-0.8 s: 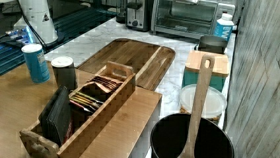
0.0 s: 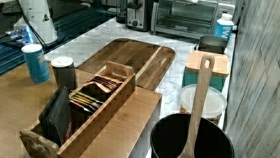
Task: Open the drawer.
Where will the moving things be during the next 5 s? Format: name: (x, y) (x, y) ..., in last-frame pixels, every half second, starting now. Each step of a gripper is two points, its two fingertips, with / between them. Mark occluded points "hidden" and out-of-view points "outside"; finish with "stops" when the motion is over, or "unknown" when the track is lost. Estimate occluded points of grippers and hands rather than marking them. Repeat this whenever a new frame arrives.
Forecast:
black robot gripper: outside outside outside (105, 56)/(125, 45) (105, 62)/(124, 51) (104, 67)/(122, 57) (103, 74)/(121, 66) (101, 81)/(121, 74) (99, 84)/(118, 77) (97, 84)/(116, 76) (97, 80)/(118, 72)

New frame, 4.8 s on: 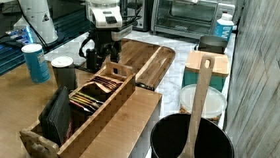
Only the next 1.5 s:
wooden drawer: (89, 104) (92, 100) (100, 91) (115, 75)
black robot gripper: (95, 82)/(115, 75) (99, 78)/(122, 69) (107, 70)/(130, 62) (121, 58)/(139, 55)

